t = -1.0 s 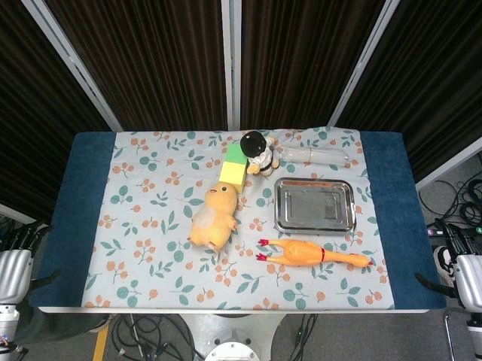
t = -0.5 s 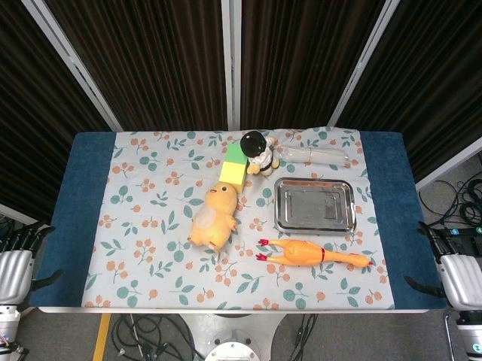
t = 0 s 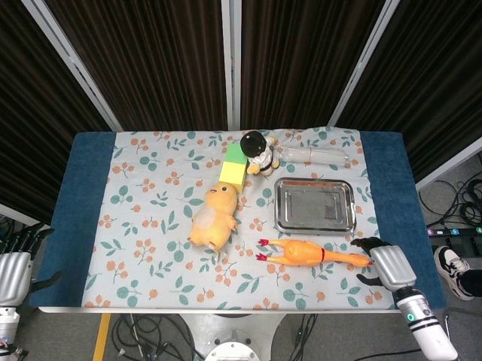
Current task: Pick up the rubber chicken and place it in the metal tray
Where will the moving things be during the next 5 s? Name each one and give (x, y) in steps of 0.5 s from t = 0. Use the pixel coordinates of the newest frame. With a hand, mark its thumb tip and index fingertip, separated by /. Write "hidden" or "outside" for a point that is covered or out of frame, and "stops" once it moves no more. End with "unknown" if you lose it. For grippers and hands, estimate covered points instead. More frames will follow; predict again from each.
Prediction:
orange rubber chicken: (310, 253) (310, 253) (308, 252) (307, 243) (255, 217) (221, 205) (207, 198) (206, 197) (203, 203) (205, 199) (208, 194)
left robot hand: (61, 272)/(54, 229) (61, 272)/(54, 230) (63, 269)/(55, 227) (75, 256)/(66, 209) (136, 232)/(141, 178) (177, 225)/(189, 176) (188, 220)/(200, 174) (191, 214)/(195, 185) (190, 216)/(192, 190) (189, 211)/(191, 183) (188, 211)/(195, 167)
right robot hand: (357, 275)/(351, 243) (339, 268)/(334, 246) (332, 261)/(328, 248) (335, 250)/(329, 238) (287, 218)/(274, 204) (247, 203)/(235, 189) (228, 198)/(215, 183) (226, 198)/(212, 183) (224, 205)/(210, 193) (227, 202)/(213, 189) (230, 194)/(216, 179)

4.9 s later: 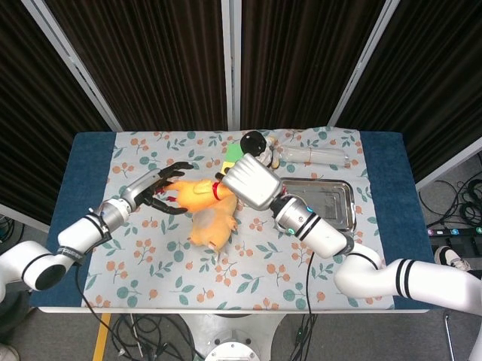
orange rubber chicken: (209, 193) (204, 196) (201, 199) (200, 198) (202, 191) (202, 191) (199, 195) (204, 194) (230, 189) (279, 193) (314, 201)
left robot hand: (187, 210)/(194, 166) (193, 217)/(202, 172) (192, 210)/(193, 182) (189, 205)/(186, 184) (186, 203)/(186, 168) (188, 206)/(192, 172) (189, 206)/(190, 181) (182, 200)/(180, 171) (161, 196)/(157, 151) (136, 198)/(127, 150) (131, 206)/(122, 160)
right robot hand: (231, 193)/(218, 179) (224, 195)/(209, 180) (222, 201)/(207, 188) (224, 201)/(210, 187) (227, 193)/(213, 179) (226, 192)/(212, 178) (223, 198)/(209, 184) (230, 198)/(217, 184) (259, 195)/(251, 181) (307, 202)/(306, 191) (339, 212)/(340, 202)

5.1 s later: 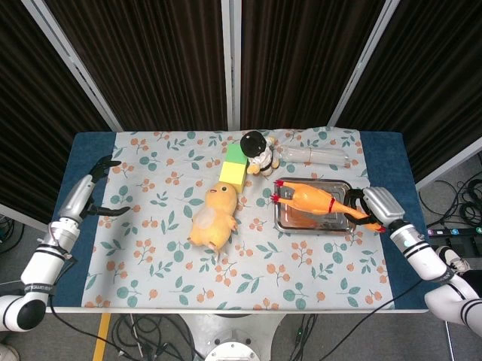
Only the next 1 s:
right robot hand: (345, 214)/(346, 205) (348, 216)/(349, 207) (353, 234)/(350, 202)

